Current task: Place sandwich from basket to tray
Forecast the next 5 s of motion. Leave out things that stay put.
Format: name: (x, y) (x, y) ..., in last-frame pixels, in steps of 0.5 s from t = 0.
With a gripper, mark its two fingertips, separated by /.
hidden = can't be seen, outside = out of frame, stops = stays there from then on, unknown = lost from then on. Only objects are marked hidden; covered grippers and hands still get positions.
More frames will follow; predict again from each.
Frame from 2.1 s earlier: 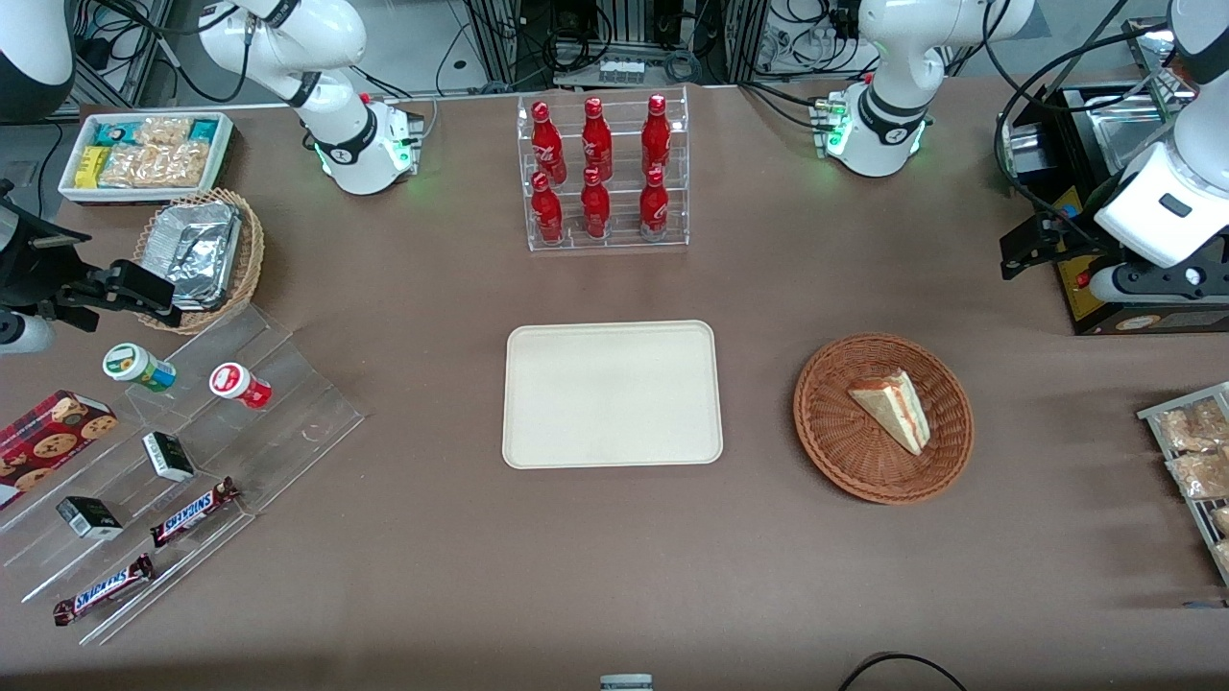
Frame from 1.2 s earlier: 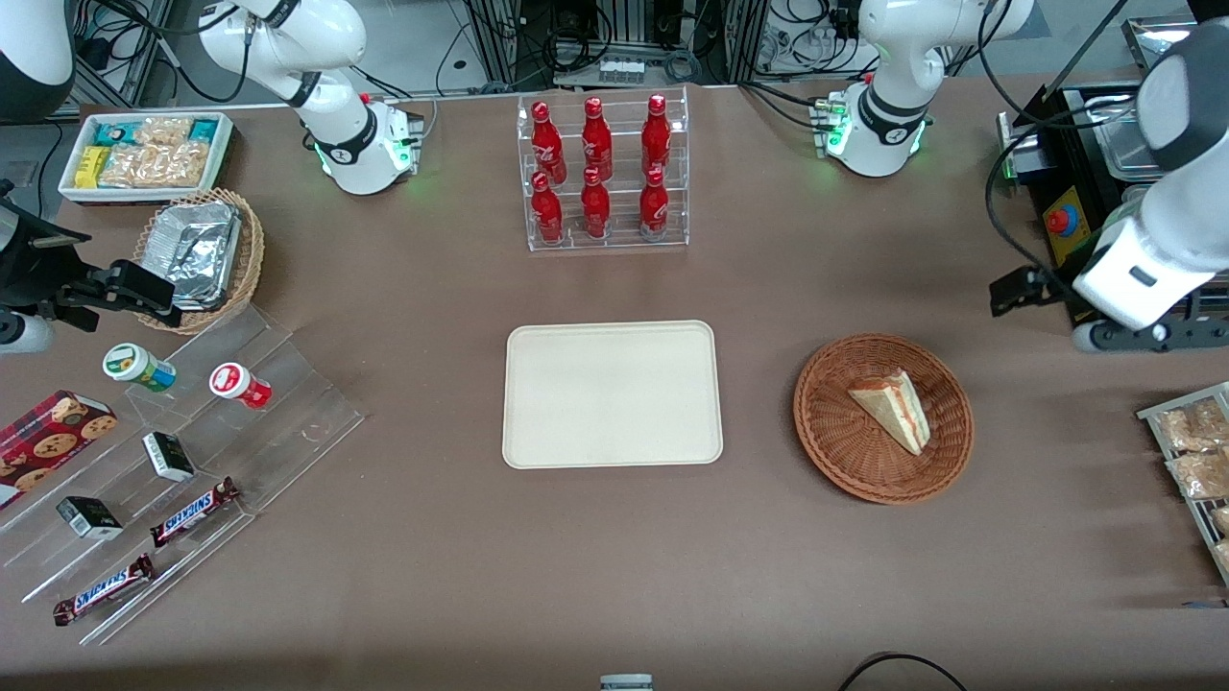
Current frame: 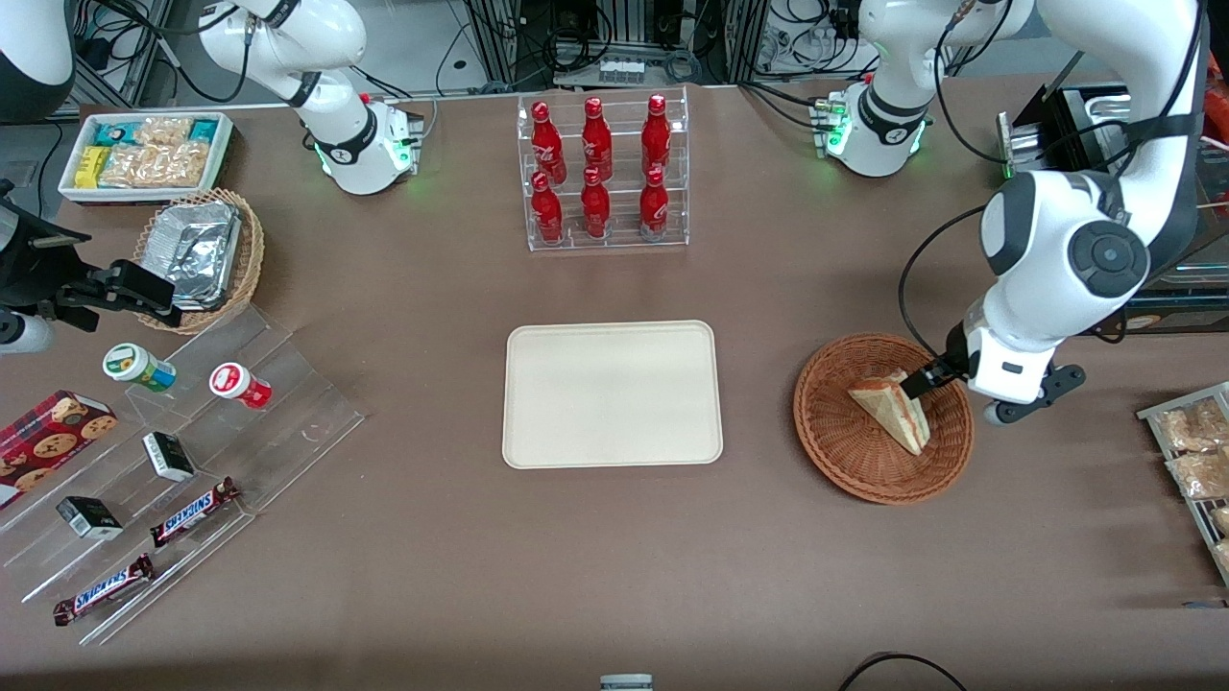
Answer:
triangular sandwich: (893, 409) (893, 409) (893, 409) (893, 409) (892, 409) (888, 410) (884, 400) (829, 401) (757, 399) (691, 398) (678, 401)
gripper: (910, 393)/(958, 366) (893, 402)/(936, 373) (880, 405)/(922, 376) (878, 406)/(908, 383) (888, 399)/(896, 392) (885, 395)/(893, 391) (885, 379)/(893, 375) (829, 361)/(839, 359) (750, 359)/(759, 359) (696, 358)/(705, 358) (679, 375)/(687, 376)

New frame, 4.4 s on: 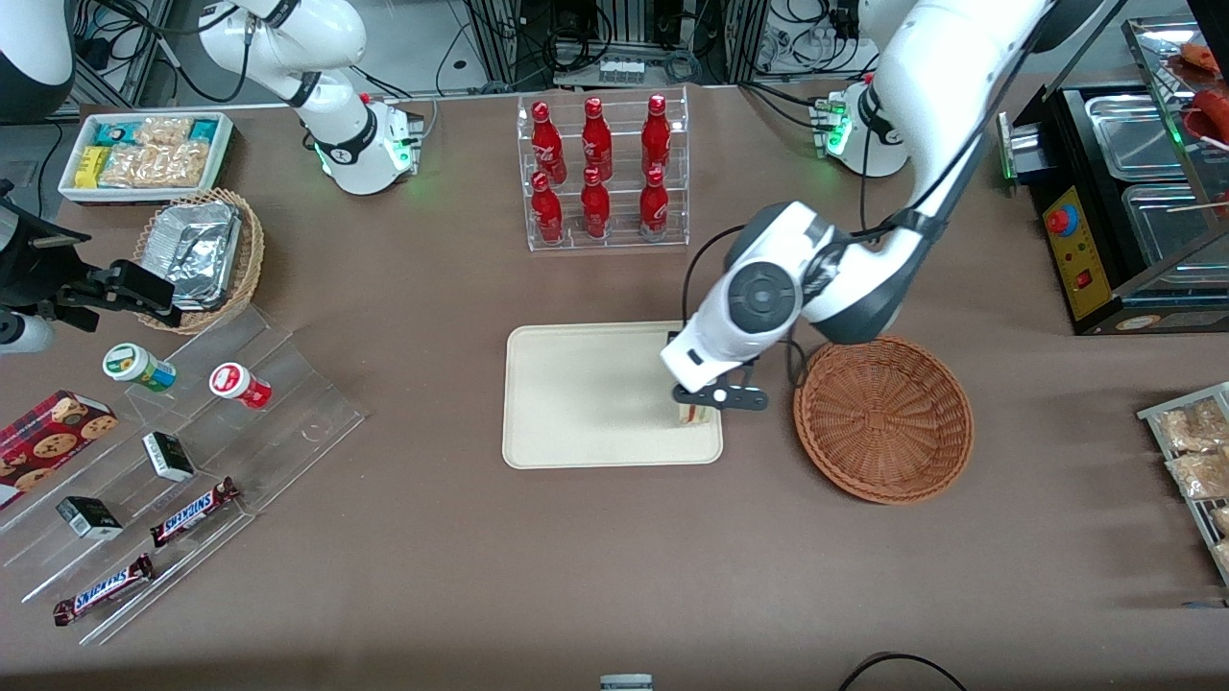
triangular sandwich: (693, 397) (680, 401) (666, 405) (656, 406) stops
gripper: (700, 356)/(709, 357) (681, 372)/(689, 373) (665, 384)/(673, 385) (657, 383)/(665, 383) (643, 382)/(679, 384) (634, 385)/(686, 385) (639, 392)/(692, 389) (679, 420)/(736, 410) (729, 431)/(791, 421) (860, 441)/(924, 421) (902, 430)/(967, 405)

